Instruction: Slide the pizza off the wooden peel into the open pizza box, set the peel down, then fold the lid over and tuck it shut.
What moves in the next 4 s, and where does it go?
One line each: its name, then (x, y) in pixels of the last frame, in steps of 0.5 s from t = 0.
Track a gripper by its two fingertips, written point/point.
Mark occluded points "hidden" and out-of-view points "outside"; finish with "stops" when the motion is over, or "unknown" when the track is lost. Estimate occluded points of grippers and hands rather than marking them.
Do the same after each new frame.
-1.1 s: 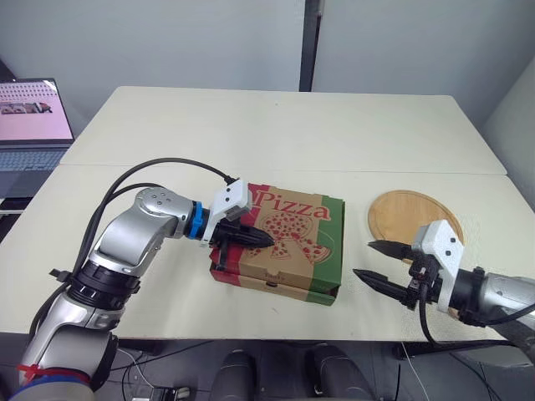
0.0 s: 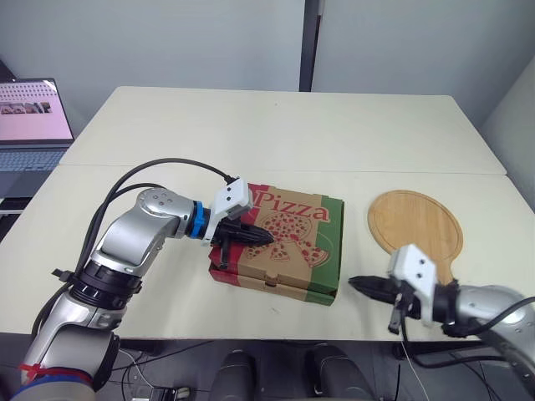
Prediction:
left gripper: (273, 239)/(271, 241) (240, 229)/(237, 232) (216, 236)/(213, 239) (223, 251)/(222, 255) (232, 223)/(230, 226) (221, 230)/(219, 233) (219, 244)/(217, 248) (225, 260)/(223, 264) (183, 247)/(181, 251)
right gripper: (348, 282)/(349, 280) (334, 277)/(335, 274) (321, 271)/(323, 268) (320, 270)/(322, 267) (318, 276)/(320, 273) (341, 254)/(343, 251) (354, 239)/(355, 236) (340, 239)/(342, 236) (381, 238)/(383, 236)

